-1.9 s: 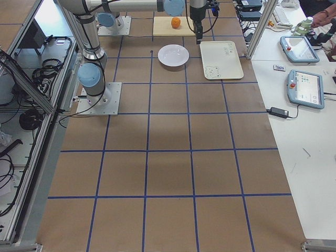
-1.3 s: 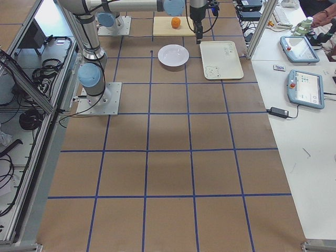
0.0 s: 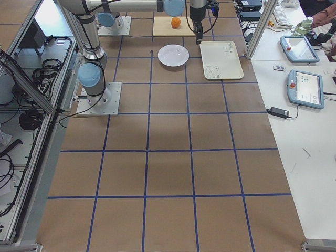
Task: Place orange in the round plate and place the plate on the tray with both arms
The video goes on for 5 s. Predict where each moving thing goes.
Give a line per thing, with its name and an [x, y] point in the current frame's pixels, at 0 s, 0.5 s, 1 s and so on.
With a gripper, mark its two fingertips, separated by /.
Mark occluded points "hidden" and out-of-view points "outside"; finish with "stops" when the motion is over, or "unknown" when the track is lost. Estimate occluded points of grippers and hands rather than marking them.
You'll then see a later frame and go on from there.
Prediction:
orange: [176, 23] [176, 23] [176, 23] [176, 23] [176, 23] [176, 23] [176, 23] [174, 33] [173, 42] [172, 48] [172, 50]
robot's left gripper: outside outside outside outside/[178, 1] [177, 12]/[176, 18] [179, 15]/[177, 22] [177, 18]/[175, 24] [178, 21]/[178, 25] [172, 36]/[174, 42] [172, 47]/[174, 52] [175, 41]/[178, 47]
robot's right gripper: [196, 33]/[198, 44] [196, 33]/[198, 44] [196, 33]/[198, 44] [196, 33]/[198, 44] [196, 34]/[198, 44] [197, 36]/[201, 46] [197, 35]/[200, 45] [197, 34]/[197, 46] [196, 33]/[196, 44] [194, 35]/[193, 46] [192, 37]/[191, 48]

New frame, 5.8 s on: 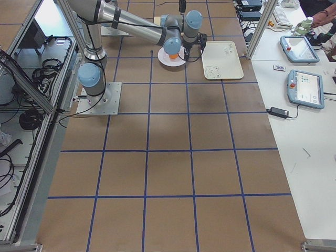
orange: [173, 54] hidden hidden hidden hidden hidden hidden hidden hidden hidden [221, 50]
white round plate: [173, 55] [173, 55] [173, 55] [173, 55] [173, 54] [187, 49] [202, 51] [217, 53] [221, 54] stops
robot's left gripper: [180, 8]/[182, 14] outside outside stops
robot's right gripper: [186, 47]/[184, 60] [178, 55]/[177, 67] [175, 55]/[173, 67] [173, 56]/[172, 65] [173, 61]/[173, 62] [185, 56]/[185, 57] [208, 58]/[208, 59] [220, 60]/[220, 60] [222, 59]/[220, 66] [229, 63]/[228, 76] [220, 53]/[223, 65]

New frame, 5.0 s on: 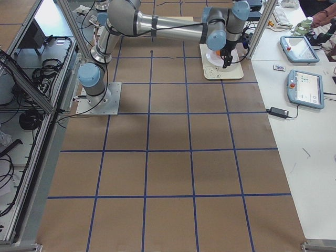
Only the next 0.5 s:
robot's right gripper: [222, 56]/[224, 68] [195, 30]/[199, 41]

